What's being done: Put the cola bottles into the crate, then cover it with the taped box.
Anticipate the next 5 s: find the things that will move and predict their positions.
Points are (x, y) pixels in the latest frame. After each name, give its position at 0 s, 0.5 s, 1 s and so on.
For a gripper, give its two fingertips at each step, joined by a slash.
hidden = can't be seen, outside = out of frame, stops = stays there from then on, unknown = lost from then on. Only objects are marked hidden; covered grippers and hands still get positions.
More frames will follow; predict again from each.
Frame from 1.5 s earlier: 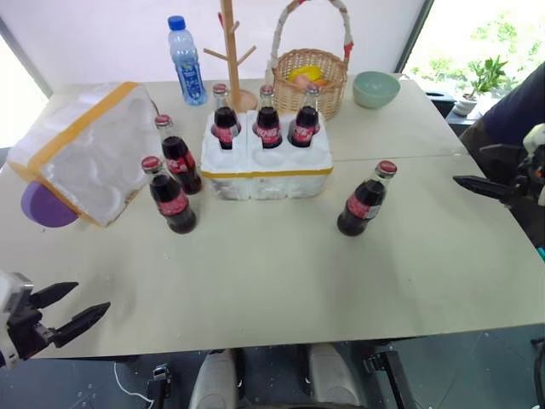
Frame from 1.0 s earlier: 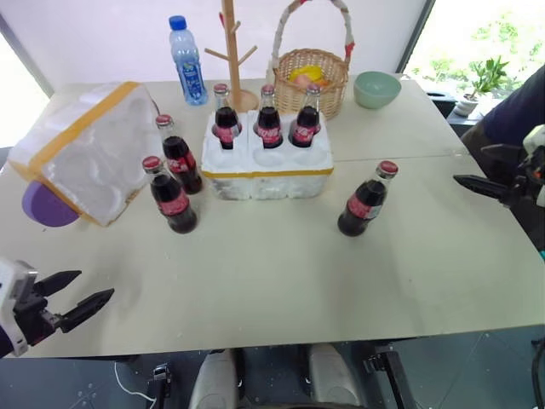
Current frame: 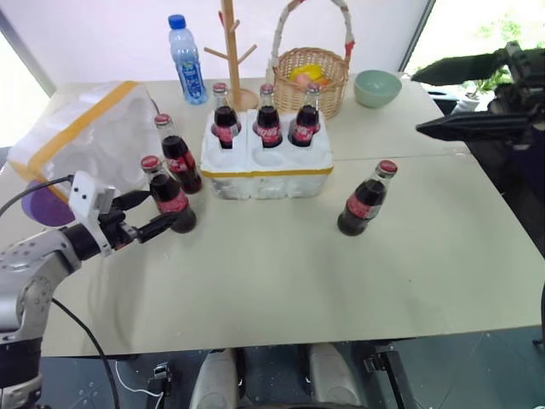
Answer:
glass cola bottle: (171, 198) (201, 168) (231, 139) (263, 123) (280, 128) (287, 141) (284, 141) (278, 141) (277, 141) (279, 141) (282, 141)
glass cola bottle: (180, 158) hidden hidden (191, 151) (193, 151) (197, 150) (192, 151) (190, 152) (183, 153) (192, 143) (221, 118)
glass cola bottle: (365, 201) (370, 202) (375, 203) (377, 204) (378, 204) (379, 203) (374, 203) (372, 202) (371, 201) (372, 202) (376, 203)
white foam box with yellow tape: (87, 151) (95, 147) (104, 144) (104, 143) (105, 141) (109, 140) (103, 142) (99, 143) (95, 144) (94, 142) (97, 140)
left gripper: (152, 193)/(180, 214) (191, 166)/(218, 185) (231, 140)/(257, 156) (264, 124)/(289, 136) (278, 125)/(301, 140) (263, 135)/(288, 154) (182, 152)/(209, 166) (178, 143)/(205, 155) (178, 146)/(203, 153) (192, 137)/(215, 147) (223, 113)/(245, 127)
right gripper: (410, 78)/(415, 128) (389, 92)/(396, 144) (369, 106)/(376, 160) (359, 114)/(363, 167) (360, 117)/(357, 167) (355, 117)/(350, 167) (355, 125)/(349, 171) (352, 122)/(346, 168) (353, 123)/(346, 168) (355, 124)/(347, 168) (357, 127)/(347, 170)

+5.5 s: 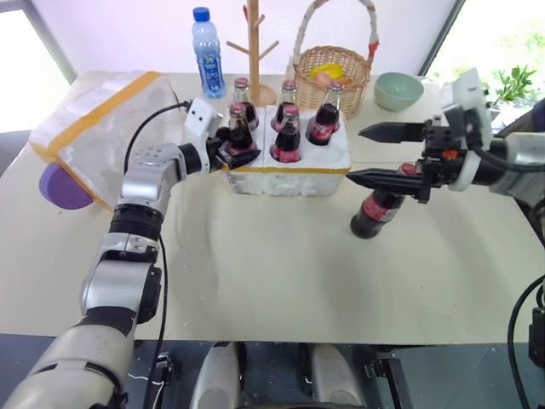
glass cola bottle: (241, 140) (241, 142) (238, 142) (236, 142) (234, 141) stops
glass cola bottle: (381, 204) (378, 204) (376, 203) (375, 174) (374, 127) (354, 96) (321, 141) stops
white foam box with yellow tape: (106, 138) (107, 143) (106, 143) (103, 143) (99, 143) (96, 143) (96, 140) (95, 141) (93, 142) (95, 139) (104, 136)
left gripper: (238, 130)/(261, 151) (216, 92)/(228, 128) (261, 163)/(269, 201) (265, 171)/(275, 209) (257, 163)/(269, 199) (248, 156)/(262, 191) (232, 145)/(250, 178) (153, 156)/(178, 187) (75, 167)/(105, 195) (38, 171)/(78, 201) (49, 173)/(75, 187)
right gripper: (358, 134)/(345, 176) (422, 196)/(410, 237) (401, 204)/(378, 225) (387, 176)/(362, 189) (370, 132)/(346, 141) (339, 102)/(318, 108) (316, 136)/(296, 154) (347, 112)/(333, 140) (379, 87)/(370, 127) (404, 75)/(399, 126) (409, 95)/(400, 148)

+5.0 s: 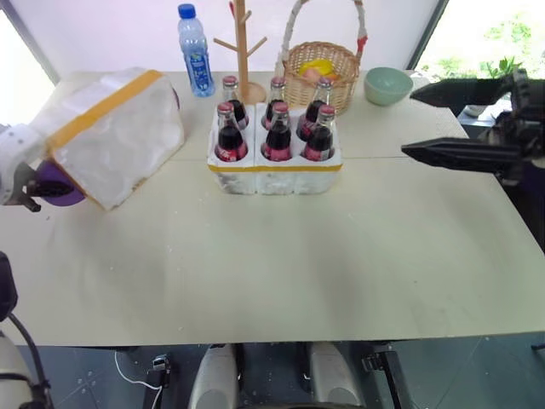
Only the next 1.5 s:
white foam box with yellow tape: (104, 136) (106, 36) (229, 55) (281, 86)
left gripper: (49, 173)/(75, 187) (66, 85)/(88, 99) (159, 62)/(169, 78) (207, 62)/(208, 80)
right gripper: (409, 95)/(400, 148) (404, 119)/(392, 164) (402, 122)/(387, 165) (408, 126)/(389, 167)

